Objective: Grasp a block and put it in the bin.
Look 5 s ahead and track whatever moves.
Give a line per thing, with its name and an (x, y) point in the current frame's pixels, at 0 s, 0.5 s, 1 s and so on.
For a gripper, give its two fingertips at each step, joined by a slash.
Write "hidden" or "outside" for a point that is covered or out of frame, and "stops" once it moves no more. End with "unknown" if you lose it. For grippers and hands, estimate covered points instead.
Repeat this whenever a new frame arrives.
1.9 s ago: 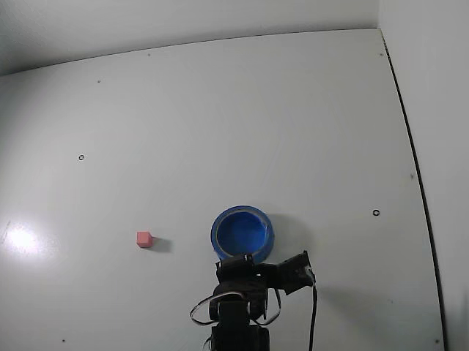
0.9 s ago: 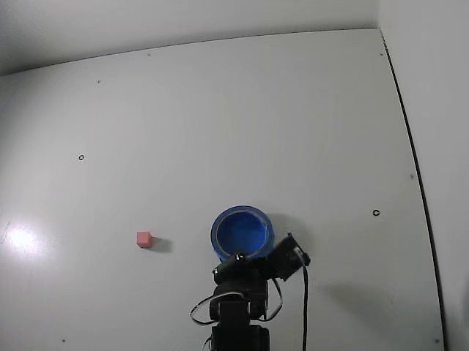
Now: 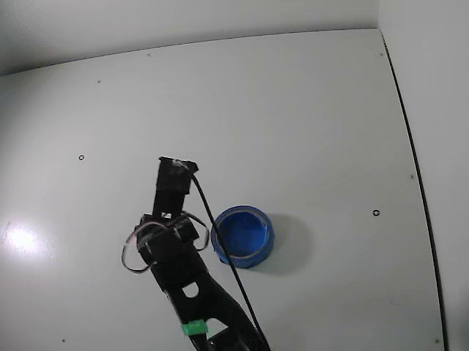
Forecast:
gripper: (155, 227)/(179, 239) (132, 236)/(156, 245) (130, 234)/(153, 242) (131, 234)/(152, 242) (127, 230)/(139, 233) (133, 226)/(141, 230) (213, 173)/(219, 181) (236, 229)/(242, 236) (234, 222)/(242, 232) (234, 214)/(236, 217) (225, 179)/(225, 179)

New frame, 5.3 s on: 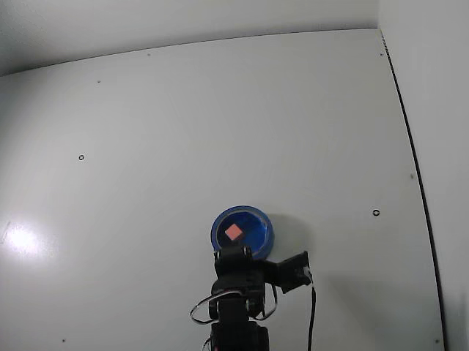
gripper: (238, 228)/(238, 228) (240, 243)/(240, 243) stops

